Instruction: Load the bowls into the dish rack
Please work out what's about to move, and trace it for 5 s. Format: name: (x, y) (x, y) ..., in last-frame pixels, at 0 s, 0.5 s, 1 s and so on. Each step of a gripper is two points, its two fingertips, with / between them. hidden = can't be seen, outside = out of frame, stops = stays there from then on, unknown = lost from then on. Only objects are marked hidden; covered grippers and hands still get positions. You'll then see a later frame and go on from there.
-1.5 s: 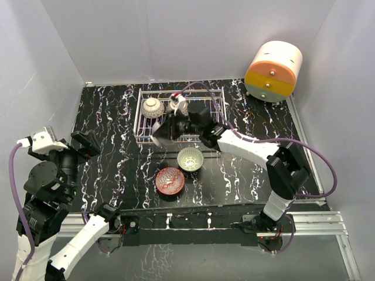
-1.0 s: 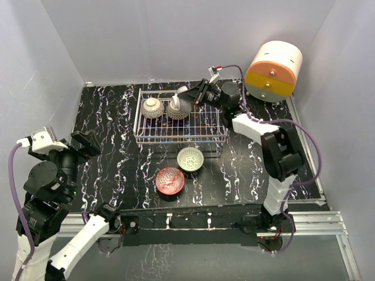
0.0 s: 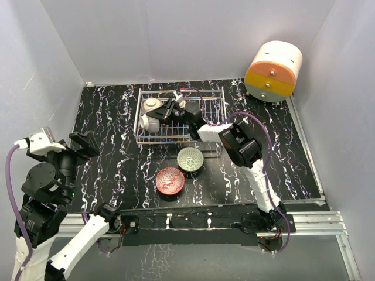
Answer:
grey striped bowl: (150, 123) (150, 122) (150, 122) (155, 125) (159, 126) (161, 127) stops
robot's right gripper: (147, 114)/(147, 114) (145, 113)/(145, 114) (147, 112)/(147, 113) (153, 114)/(154, 116) (156, 114)/(159, 120) (157, 113)/(165, 119) (158, 113)/(171, 120) (154, 107)/(171, 109) (154, 122)/(172, 116) (154, 131)/(170, 122) (155, 130)/(170, 122)

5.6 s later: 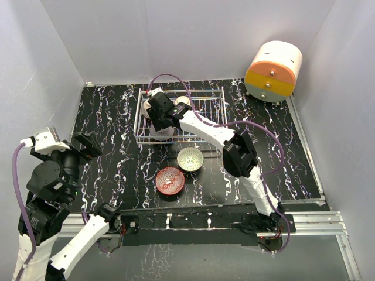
grey striped bowl: (162, 129) (158, 127) (153, 126) stops
green patterned bowl: (190, 159) (190, 159) (190, 159) (190, 159) (190, 159) (190, 159) (190, 159) (190, 159) hidden hidden (185, 141)
robot's left gripper: (67, 140)/(93, 132) (67, 140)/(92, 132) (66, 141)/(91, 132) (66, 141)/(91, 133) (66, 141)/(91, 132) (73, 135)/(98, 127) (76, 134)/(101, 127) (74, 137)/(99, 129) stops
robot's right gripper: (157, 126)/(165, 122) (153, 123)/(161, 119) (148, 122)/(156, 119) (144, 123)/(157, 118) (150, 109)/(169, 102) (173, 142)/(192, 133) (170, 160)/(187, 153) (173, 163)/(186, 159) (180, 162)/(183, 161) (182, 158)/(183, 158) (175, 138)/(176, 138)

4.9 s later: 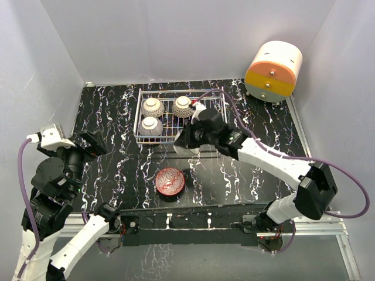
green patterned bowl: (186, 144) (174, 120) (168, 114) (167, 116) (168, 116) (168, 116) (167, 118) (168, 119) (168, 123) (171, 127) (178, 129)
robot's right gripper: (175, 143)/(176, 143) (168, 114)/(168, 114) (165, 108)/(165, 109) (164, 110)/(165, 111) (165, 110)/(165, 110) (169, 111)/(170, 113) (170, 111)/(171, 111) (170, 113)/(170, 113) (171, 116)/(172, 116) (176, 118)/(177, 120) (186, 120)/(190, 125)

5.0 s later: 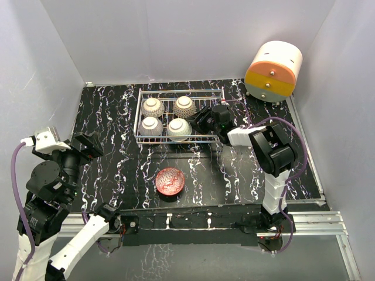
red patterned bowl: (170, 181) (170, 181) (170, 181) (170, 181) (170, 181) (170, 180) (170, 179) (171, 178) (178, 154) (190, 112) (190, 115)
robot's right gripper: (186, 120)/(190, 125) (186, 119)/(194, 125) (189, 118)/(205, 124) (181, 101)/(201, 99) (153, 170)/(166, 154) (157, 199)/(164, 186) (164, 196)/(166, 191) (162, 189)/(163, 189) (163, 165)/(164, 164) (185, 110)/(186, 110) (189, 111)/(189, 111)

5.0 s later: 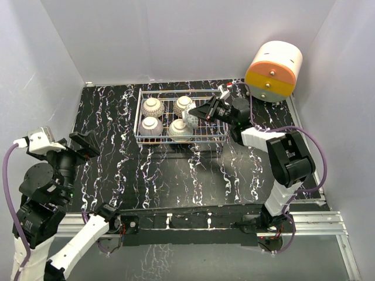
red patterned bowl: (190, 116) (196, 117) (198, 120) (199, 119) (199, 118) (196, 116) stops
robot's left gripper: (66, 139)/(92, 131) (71, 135)/(96, 128) (71, 134)/(96, 127) (71, 134)/(96, 127) (71, 134)/(96, 127) (71, 134)/(96, 127) (70, 134)/(95, 127) (70, 134)/(95, 127) (72, 135)/(98, 128) (75, 134)/(100, 128) (112, 117)/(135, 117)
robot's right gripper: (189, 111)/(190, 111) (196, 112)/(196, 112) (197, 113)/(197, 113) (197, 110)/(197, 110) (199, 111)/(200, 112) (194, 108)/(195, 109) (195, 109)/(195, 110) (198, 110)/(199, 111) (202, 111)/(205, 114) (203, 108)/(208, 114) (206, 96)/(215, 100)

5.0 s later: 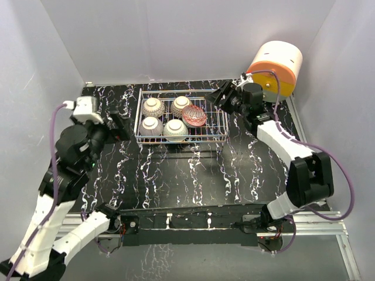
robot's left gripper: (106, 119)/(130, 118) (157, 116)/(174, 117) (172, 113)/(187, 113) (184, 109)/(199, 112) (177, 109)/(191, 112) (191, 109)/(202, 118) (198, 113)/(206, 125) (200, 115)/(206, 126) (200, 116)/(205, 125) (200, 118)/(203, 123) (200, 120)/(201, 122)
robot's right gripper: (205, 97)/(214, 102) (217, 95)/(232, 100) (233, 105)/(248, 110) (235, 110)/(250, 116) (234, 111)/(249, 116) (237, 112)/(252, 119) (238, 112)/(252, 119) (239, 112)/(253, 119) (240, 111)/(254, 119) (244, 110)/(257, 118) (244, 110)/(257, 119)

